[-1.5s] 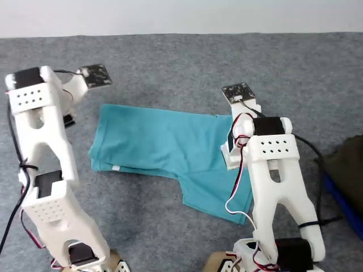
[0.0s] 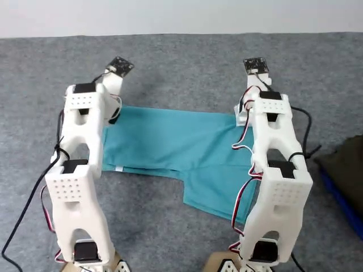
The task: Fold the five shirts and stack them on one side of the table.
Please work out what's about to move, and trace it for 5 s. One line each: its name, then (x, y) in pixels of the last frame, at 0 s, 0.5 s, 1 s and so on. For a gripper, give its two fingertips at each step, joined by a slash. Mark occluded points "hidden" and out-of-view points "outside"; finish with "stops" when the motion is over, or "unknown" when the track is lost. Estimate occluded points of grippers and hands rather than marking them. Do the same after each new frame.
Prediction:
teal T-shirt: (185, 153) (185, 153) (185, 153) (185, 153) (185, 153) (185, 153) (185, 153) (185, 153) (180, 146) (178, 142) (178, 142)
left gripper: (111, 127)/(105, 124) (129, 130)/(123, 126) (147, 133)/(141, 128) (176, 163)/(173, 152) (213, 210)/(213, 191) (216, 222)/(218, 200) (217, 218)/(219, 203) (217, 212)/(217, 208) (209, 176)/(208, 171) (213, 155)/(212, 151) (208, 141)/(206, 134)
right gripper: (251, 133)/(256, 133) (263, 126)/(270, 126) (275, 120)/(283, 120) (296, 128)/(304, 128) (322, 144)/(331, 147) (319, 159)/(327, 161) (316, 169)/(325, 172) stops

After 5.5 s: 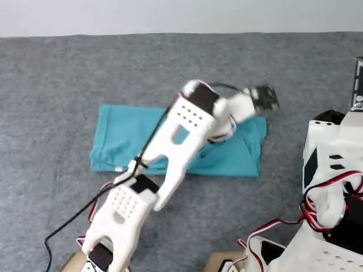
teal T-shirt: (178, 142) (178, 142) (178, 142) (178, 142) (178, 142) (178, 142) (178, 142) (178, 142) (179, 141) (193, 141) (208, 142)
left gripper: (211, 142)/(206, 130) (202, 142)/(196, 130) (192, 143)/(186, 130) (150, 128)/(138, 119) (111, 128)/(90, 124) (106, 139)/(81, 139) (101, 141)/(74, 142) (109, 155)/(90, 152) (108, 142)/(103, 142) (138, 129)/(133, 127) (191, 136)/(187, 133)
right gripper: (316, 169)/(325, 172) (316, 169)/(325, 172) (316, 169)/(325, 172) (312, 168)/(320, 170) (302, 166)/(310, 167) (298, 165)/(306, 167) (298, 165)/(306, 167) (298, 165)/(306, 167) (298, 165)/(306, 167) (298, 176)/(307, 177) (316, 187)/(324, 189)

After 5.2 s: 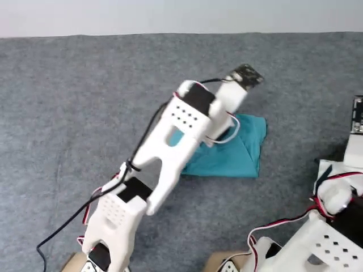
teal T-shirt: (214, 142) (218, 143) (220, 143) (220, 146) (220, 146) (220, 146) (220, 146) (220, 145) (220, 144) (225, 147) (233, 152)
left gripper: (213, 139)/(208, 135) (226, 141)/(222, 137) (238, 150)/(234, 146) (243, 150)/(233, 139) (205, 120)/(192, 112) (143, 110)/(124, 105) (110, 121)/(90, 120) (89, 127)/(68, 128) (84, 128)/(63, 130) (79, 131)/(59, 133) (79, 132)/(59, 133)
right gripper: (323, 192)/(331, 194) (328, 195)/(336, 198) (327, 196)/(335, 198) (327, 196)/(335, 198) (309, 184)/(316, 185) (256, 147)/(263, 146) (241, 147)/(247, 145) (242, 135)/(248, 133) (241, 125)/(246, 124) (226, 148)/(231, 147) (241, 157)/(247, 157)

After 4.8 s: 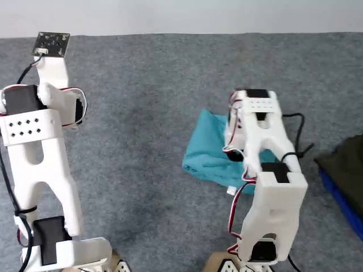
teal T-shirt: (233, 152) (233, 152) (233, 152) (233, 152) (233, 152) (231, 148) (228, 146) (226, 145) (224, 145) (223, 145) (221, 147)
left gripper: (79, 131)/(59, 133) (80, 134)/(60, 134) (80, 136)/(60, 136) (81, 137)/(61, 137) (81, 137)/(61, 137) (81, 137)/(61, 137) (80, 137)/(60, 138) (74, 138)/(54, 139) (70, 139)/(50, 139) stops
right gripper: (239, 163)/(245, 163) (244, 149)/(249, 149) (248, 136)/(254, 135) (248, 135)/(253, 134) (246, 138)/(251, 137) (246, 129)/(251, 128) (240, 124)/(245, 122) (233, 124)/(238, 122) (221, 131)/(226, 129) (204, 143)/(209, 141) (190, 159)/(195, 157)

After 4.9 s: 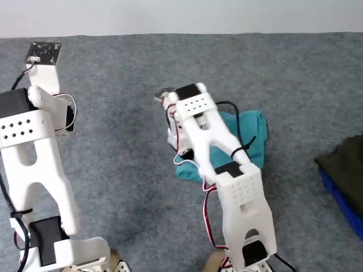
right gripper: (190, 161)/(195, 159) (191, 150)/(196, 148) (227, 147)/(232, 146) (241, 149)/(246, 148) (240, 145)/(245, 144) (246, 161)/(251, 160) (247, 162)/(252, 160) (248, 163)/(253, 161) (245, 165)/(251, 163) (240, 172)/(245, 170) (249, 181)/(255, 179)

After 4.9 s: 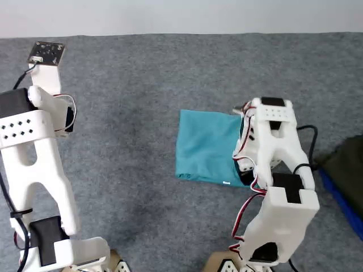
teal T-shirt: (221, 148) (221, 148) (221, 148) (221, 148) (221, 148) (221, 148) (221, 148) (221, 148) (233, 139) (245, 129) (248, 127)
right gripper: (247, 185)/(252, 183) (260, 166)/(265, 165) (253, 139)/(258, 138) (258, 124)/(263, 122) (259, 128)/(264, 127) (255, 129)/(267, 128) (243, 149)/(280, 154) (238, 158)/(268, 156) (256, 147)/(274, 144) (274, 135)/(281, 133) (277, 122)/(283, 122)

